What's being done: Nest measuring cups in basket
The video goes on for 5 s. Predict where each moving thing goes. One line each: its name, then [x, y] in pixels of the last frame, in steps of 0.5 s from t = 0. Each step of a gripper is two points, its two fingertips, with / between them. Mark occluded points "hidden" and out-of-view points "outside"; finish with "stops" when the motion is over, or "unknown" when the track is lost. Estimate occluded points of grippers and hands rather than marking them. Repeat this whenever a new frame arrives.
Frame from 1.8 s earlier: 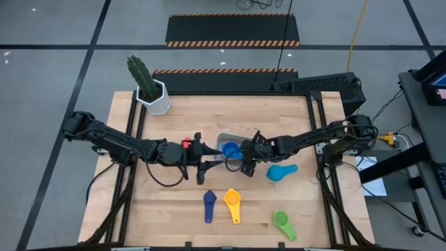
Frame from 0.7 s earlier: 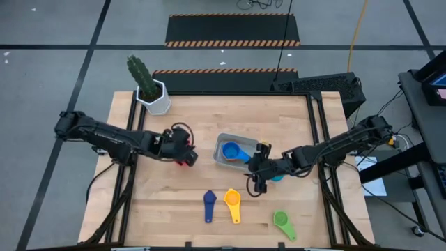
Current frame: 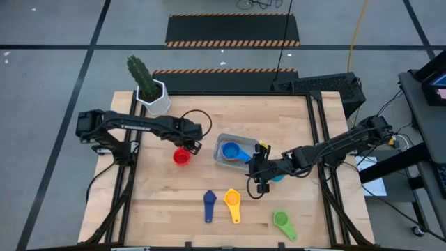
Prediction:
red measuring cup: [183, 153] [182, 155] [181, 156] [181, 161] [182, 167] [185, 168] [188, 166] [188, 164] [182, 163] [176, 161] [172, 160]
robot's left gripper: [182, 140]/[188, 144] [180, 141]/[191, 149] [182, 146]/[191, 152] [185, 152]/[188, 155] [188, 158]/[188, 158] [200, 160]/[200, 160] [191, 147]/[191, 147] [194, 153]/[194, 153] [194, 153]/[194, 155] [192, 155]/[195, 163] [181, 158]/[184, 165]
robot's right gripper: [245, 173]/[245, 163] [245, 172]/[245, 162] [245, 172]/[245, 162] [244, 172]/[243, 162] [241, 174]/[241, 164] [234, 174]/[234, 164] stops

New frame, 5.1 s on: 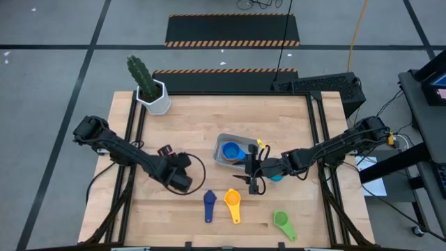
red measuring cup: [171, 160] [172, 160] [176, 160] [189, 170] [207, 193] [221, 206] [228, 210] [228, 213] [230, 198] [232, 180] [234, 161]
robot's left gripper: [179, 159]/[183, 166] [179, 165]/[184, 171] [183, 168]/[186, 173] [187, 183]/[187, 183] [201, 207]/[201, 207] [213, 220]/[213, 220] [218, 220]/[217, 220] [217, 222]/[217, 223] [219, 219]/[217, 220] [223, 190]/[219, 204] [215, 168]/[214, 184]
robot's right gripper: [232, 174]/[233, 164] [233, 176]/[233, 166] [233, 176]/[233, 166] [233, 176]/[233, 166] [233, 196]/[230, 186] [242, 200]/[243, 194] [245, 208]/[246, 205] [244, 208]/[244, 206] [244, 207]/[244, 207] [244, 197]/[244, 197] [245, 166]/[245, 166]

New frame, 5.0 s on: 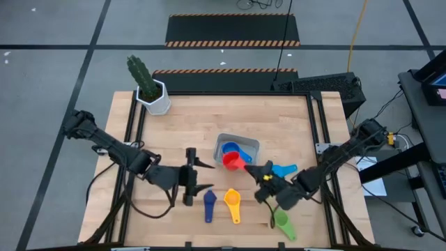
red measuring cup: [234, 161] [235, 151] stops
robot's left gripper: [215, 168]/[214, 184] [211, 156]/[212, 168] [208, 155]/[209, 164] stops
robot's right gripper: [245, 166]/[245, 166] [244, 154]/[244, 154] [245, 149]/[245, 149] [243, 149]/[243, 149] [243, 149]/[243, 148] [243, 151]/[244, 148] [244, 152]/[245, 148] [246, 152]/[248, 146] [246, 153]/[248, 147] [246, 154]/[248, 147] [251, 156]/[253, 148]

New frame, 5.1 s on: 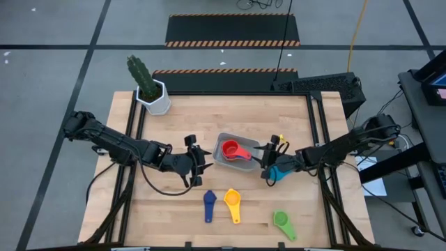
robot's left gripper: [212, 153]/[213, 163] [213, 153]/[214, 163] [216, 153]/[217, 163] [216, 153]/[217, 163] [216, 153]/[217, 163] [216, 153]/[217, 163] [216, 153]/[217, 163] [219, 159]/[220, 169] [221, 167]/[220, 177] [218, 176]/[217, 186] [217, 177]/[216, 188]
robot's right gripper: [251, 156]/[254, 148] [254, 153]/[256, 145] [248, 158]/[252, 148] [242, 161]/[246, 148] [242, 162]/[246, 150] [243, 159]/[245, 152] [243, 160]/[245, 151] [248, 164]/[251, 154] [273, 172]/[279, 163] [287, 173]/[292, 164] [292, 171]/[298, 163]

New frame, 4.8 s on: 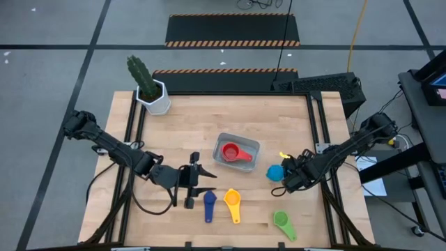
light blue measuring cup: [279, 172] [276, 168] [273, 165] [273, 165] [273, 165] [273, 165] [273, 165] [274, 162] [274, 162] [272, 172] [265, 180]
robot's right gripper: [291, 171]/[296, 163] [289, 177]/[294, 170] [286, 177]/[293, 171] [285, 175]/[291, 167] [287, 180]/[286, 169] [288, 177]/[286, 168] [288, 173]/[287, 168] [287, 169]/[287, 169] [285, 170]/[285, 170] [285, 179]/[285, 179] [279, 193]/[279, 193]

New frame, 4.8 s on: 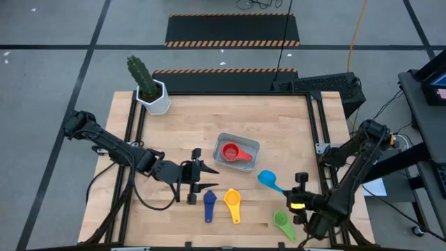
light blue measuring cup: [270, 181] [258, 180] [246, 180] [238, 160] [234, 146] [232, 150] stops
robot's left gripper: [219, 173]/[219, 184] [219, 179]/[218, 190] [219, 178]/[218, 191] [216, 164]/[217, 175] stops
robot's right gripper: [284, 190]/[284, 190] [270, 194]/[270, 194] [262, 196]/[262, 196] [247, 169]/[247, 169] [247, 153]/[247, 153] [244, 155]/[244, 155] [242, 157]/[242, 157] [243, 156]/[243, 155] [244, 151]/[245, 149] [237, 160]/[239, 157] [237, 163]/[242, 150]

